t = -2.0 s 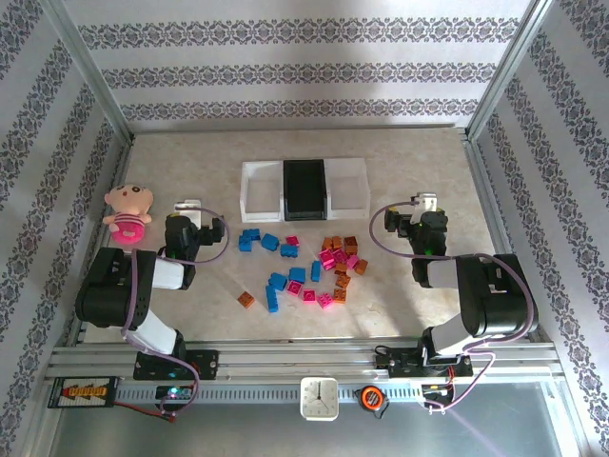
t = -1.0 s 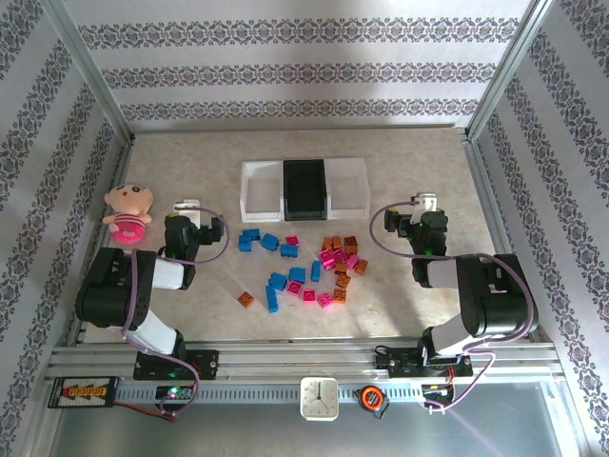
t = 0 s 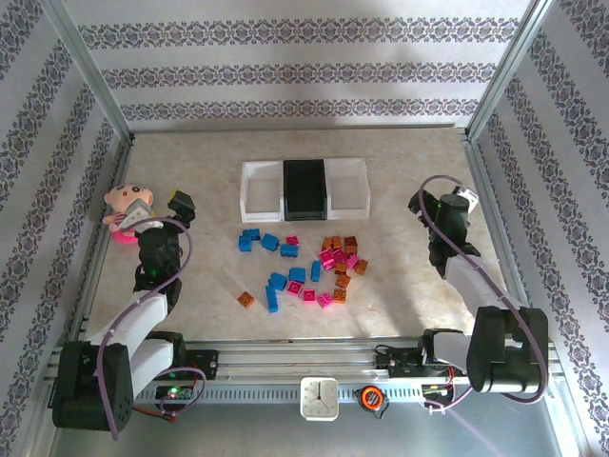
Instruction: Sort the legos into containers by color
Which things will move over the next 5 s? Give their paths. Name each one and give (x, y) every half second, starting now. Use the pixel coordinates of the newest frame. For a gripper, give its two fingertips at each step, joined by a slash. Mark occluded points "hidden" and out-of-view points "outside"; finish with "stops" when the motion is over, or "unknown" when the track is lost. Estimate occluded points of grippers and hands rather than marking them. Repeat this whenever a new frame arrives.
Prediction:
pink lego brick: (325, 255) (325, 255) hidden hidden hidden hidden (332, 195) stops
robot's left gripper: (152, 210)/(176, 191) (168, 206)/(181, 190) (176, 201)/(188, 190) (183, 210)/(197, 196) (185, 211)/(202, 197) (197, 234)/(219, 220) (211, 254)/(236, 245) (230, 244)/(252, 241) (240, 238)/(249, 238) (250, 196)/(259, 195) (251, 183)/(264, 180)
robot's right gripper: (421, 196)/(447, 215) (337, 235)/(364, 237) (316, 255)/(338, 249) (318, 258)/(335, 252) (321, 251)/(329, 248) (340, 192)/(348, 192) (337, 189)/(359, 190) (346, 205)/(368, 206) (347, 202)/(369, 203) (352, 212)/(374, 214) (359, 227)/(382, 230)

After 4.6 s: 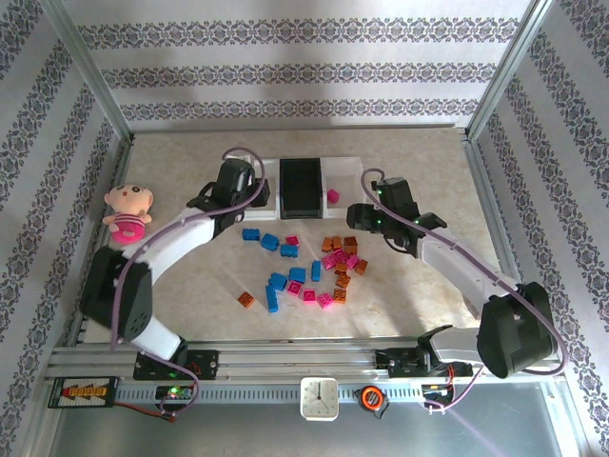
orange lego brick: (361, 267) (361, 267) (361, 267) (361, 267) (361, 266) (364, 264) (324, 214) (302, 198) (294, 202) stops
robot's left gripper: (254, 187)/(263, 186) (250, 181)/(267, 178) (242, 189)/(271, 184) (229, 232)/(256, 228) (229, 235)/(257, 230) (228, 234)/(255, 229) (223, 241)/(251, 236) (216, 247)/(245, 242) (215, 251)/(244, 246) stops
robot's right gripper: (353, 214)/(375, 217) (359, 230)/(382, 233) (358, 247)/(379, 251) (358, 261)/(375, 264) (361, 262)/(374, 265) (363, 262)/(371, 264) (333, 216)/(339, 216) (293, 187)/(302, 187) (297, 184)/(316, 184) (343, 239)/(365, 240) (344, 241)/(363, 243)

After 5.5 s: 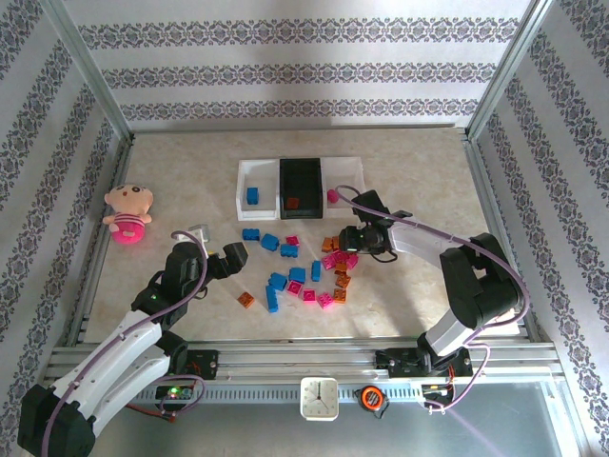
orange lego brick: hidden hidden hidden (357, 223) (362, 236) hidden hidden hidden hidden hidden (294, 188)
orange lego brick: (351, 249) hidden hidden hidden (364, 247) (367, 258) stops
robot's left gripper: (214, 253)/(242, 247) (213, 255)/(242, 248) (213, 255)/(241, 248) (212, 255)/(241, 248) (212, 254)/(241, 248) (212, 255)/(240, 248) (212, 257)/(240, 250) (210, 259)/(239, 252) (209, 261)/(239, 254) (222, 259)/(251, 254) (233, 233)/(259, 231)
robot's right gripper: (345, 245)/(361, 246) (345, 248)/(359, 249) (358, 248)/(367, 249) (352, 227)/(359, 228) (362, 247)/(370, 249) (359, 243)/(379, 245) (361, 245)/(369, 245) (300, 193)/(308, 192) (288, 187)/(304, 185) (303, 198)/(323, 196) (324, 209)/(345, 209)

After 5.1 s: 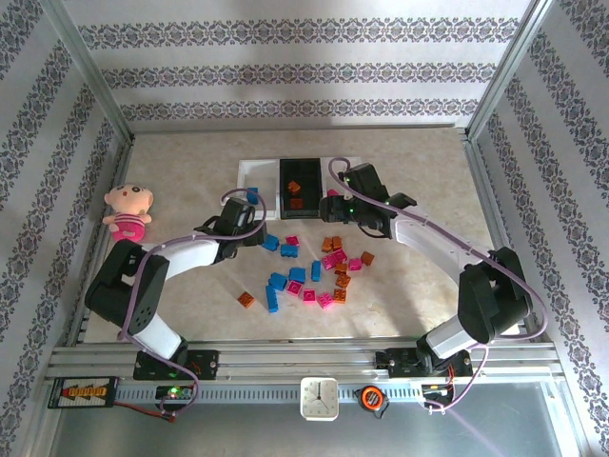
orange lego brick: (367, 258) (367, 258) (367, 258) (367, 258) (367, 258) (367, 258) (370, 258) (374, 258) hidden hidden (297, 181)
robot's left gripper: (234, 231)/(259, 229) (242, 229)/(260, 228) (241, 232)/(254, 231) (243, 182)/(256, 180) (243, 172)/(270, 166) (237, 224)/(265, 220) (226, 239)/(253, 236) (220, 244)/(248, 240) (219, 260)/(247, 256) (222, 274)/(249, 270) (235, 298)/(259, 300)
robot's right gripper: (325, 209)/(346, 209) (329, 206)/(350, 206) (332, 207)/(353, 208) (340, 214)/(360, 215) (353, 245)/(376, 248) (357, 254)/(378, 258) (361, 254)/(375, 260) (357, 235)/(366, 237) (295, 190)/(303, 189) (291, 186)/(310, 185) (310, 199)/(330, 198)

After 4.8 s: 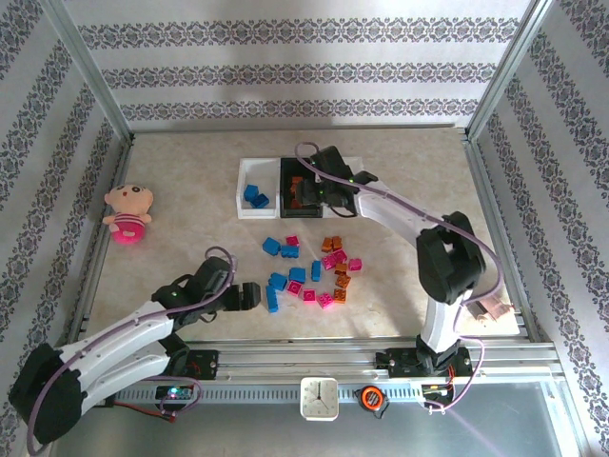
pink lego brick: (355, 264) (355, 264) (355, 264) (355, 264) (355, 264) (355, 264) hidden (357, 255) hidden (349, 196) (349, 196)
robot's left gripper: (231, 294)/(257, 294) (236, 297)/(255, 299) (248, 281)/(261, 282) (292, 193)/(304, 194) (293, 177)/(317, 178) (281, 210)/(310, 215) (249, 239)/(279, 241) (235, 255)/(265, 256) (233, 262)/(263, 261) (241, 274)/(266, 275) (259, 295)/(282, 302)
robot's right gripper: (303, 193)/(322, 192) (316, 197)/(335, 197) (332, 201)/(352, 203) (346, 224)/(365, 227) (350, 247)/(371, 250) (349, 260)/(368, 262) (350, 262)/(364, 264) (350, 233)/(358, 233) (339, 187)/(348, 188) (337, 187)/(357, 188) (344, 209)/(363, 210)

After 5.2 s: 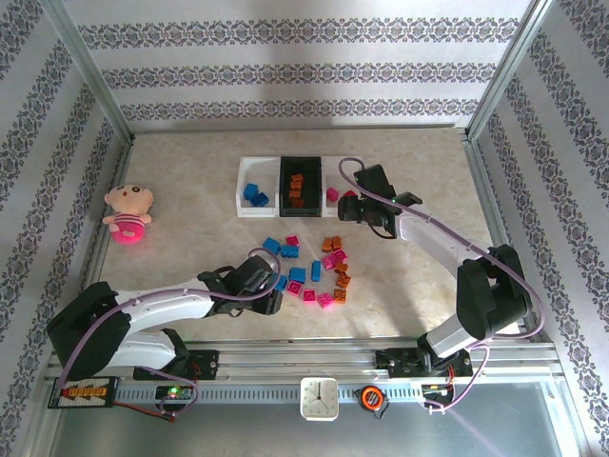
orange lego brick: (327, 245) (327, 245) (327, 245) (327, 245) (327, 245) (327, 245) (322, 245) (312, 247) stops
robot's left gripper: (260, 296)/(277, 302) (261, 291)/(267, 293) (249, 203)/(256, 202) (261, 176)/(269, 175) (256, 179)/(283, 178) (251, 245)/(280, 248) (242, 252)/(271, 253) (239, 253)/(269, 253) (238, 255)/(268, 255) (231, 259)/(262, 258) (230, 263)/(260, 262)
robot's right gripper: (345, 209)/(364, 210) (347, 210)/(366, 211) (351, 219)/(371, 221) (356, 228)/(377, 231) (347, 235)/(369, 237) (333, 262)/(354, 261) (334, 239)/(349, 239) (341, 242)/(357, 242) (340, 242)/(348, 242) (307, 198)/(313, 198) (295, 179)/(307, 179)

